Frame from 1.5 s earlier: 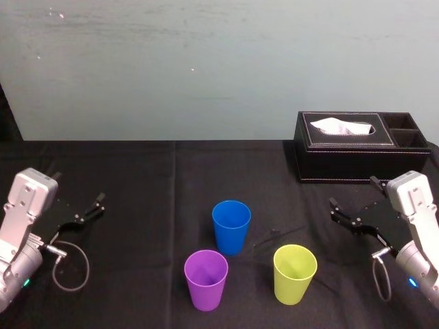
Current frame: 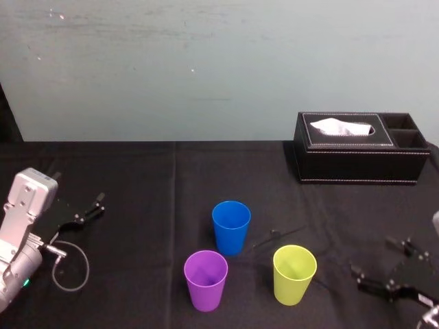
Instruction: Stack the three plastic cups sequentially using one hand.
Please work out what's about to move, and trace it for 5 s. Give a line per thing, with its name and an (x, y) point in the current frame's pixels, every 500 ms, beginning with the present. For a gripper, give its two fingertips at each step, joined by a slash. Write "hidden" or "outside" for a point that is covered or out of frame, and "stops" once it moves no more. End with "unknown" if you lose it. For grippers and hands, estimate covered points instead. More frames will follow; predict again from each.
lime green plastic cup: (294, 273) (294, 273) (294, 273) (294, 273) (294, 273) (294, 273) (294, 273) (294, 273) (285, 246) (276, 219) (268, 192)
robot's right gripper: (352, 268)/(385, 243) (338, 304)/(369, 274) (307, 308)/(336, 277) (287, 302)/(316, 272) (276, 291)/(306, 264) (272, 284)/(303, 258) (272, 282)/(303, 257) (273, 280)/(300, 258) (276, 275)/(298, 257) (271, 233)/(294, 215) (247, 197)/(270, 180)

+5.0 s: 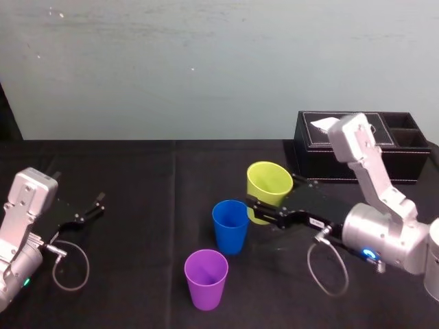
lime green plastic cup: (268, 192) (244, 189) (239, 194) (235, 198) (232, 201) (232, 210) (231, 223) stops
robot's right gripper: (247, 197)/(270, 180) (224, 194)/(247, 177) (219, 199)/(241, 182) (215, 203)/(237, 186) (215, 206)/(237, 188) (215, 206)/(237, 188) (211, 209)/(241, 185) (229, 181)/(261, 159) (274, 229)/(303, 202) (273, 295)/(297, 258) (253, 314)/(273, 272)

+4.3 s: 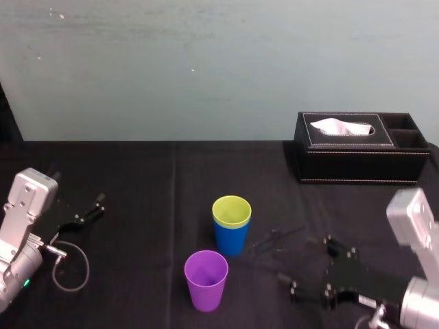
robot's right gripper: (278, 276)/(305, 242) (262, 312)/(282, 270) (239, 320)/(259, 280) (223, 314)/(246, 278) (209, 311)/(232, 275) (200, 307)/(222, 271) (193, 302)/(217, 267) (191, 300)/(215, 266) (187, 296)/(212, 263) stops

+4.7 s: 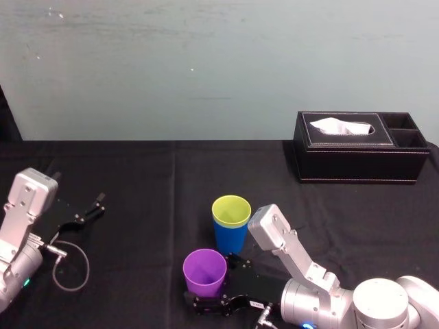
purple plastic cup: (205, 278) (208, 271) (210, 264) (212, 239) (215, 195) (222, 175) (227, 181) (228, 188) (229, 192) (230, 195) (230, 198)
robot's right gripper: (185, 294)/(211, 262) (187, 291)/(208, 264) (190, 287)/(208, 264) (196, 257)/(214, 233) (195, 202)/(215, 182) (206, 183)/(227, 165) (211, 190)/(232, 173) (211, 197)/(231, 181) (212, 201)/(232, 185) (213, 206)/(233, 189) (213, 207)/(233, 191)

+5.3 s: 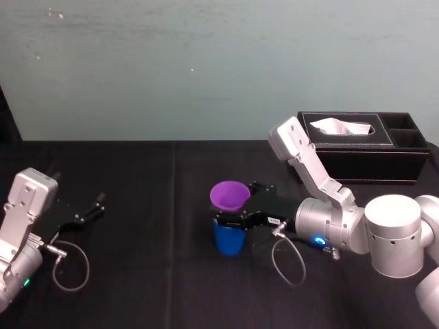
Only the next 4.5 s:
purple plastic cup: (230, 209) (231, 218) stops
robot's right gripper: (211, 209)/(236, 189) (210, 209)/(238, 185) (231, 175)/(264, 156) (278, 184)/(314, 174) (287, 201)/(324, 192) stops

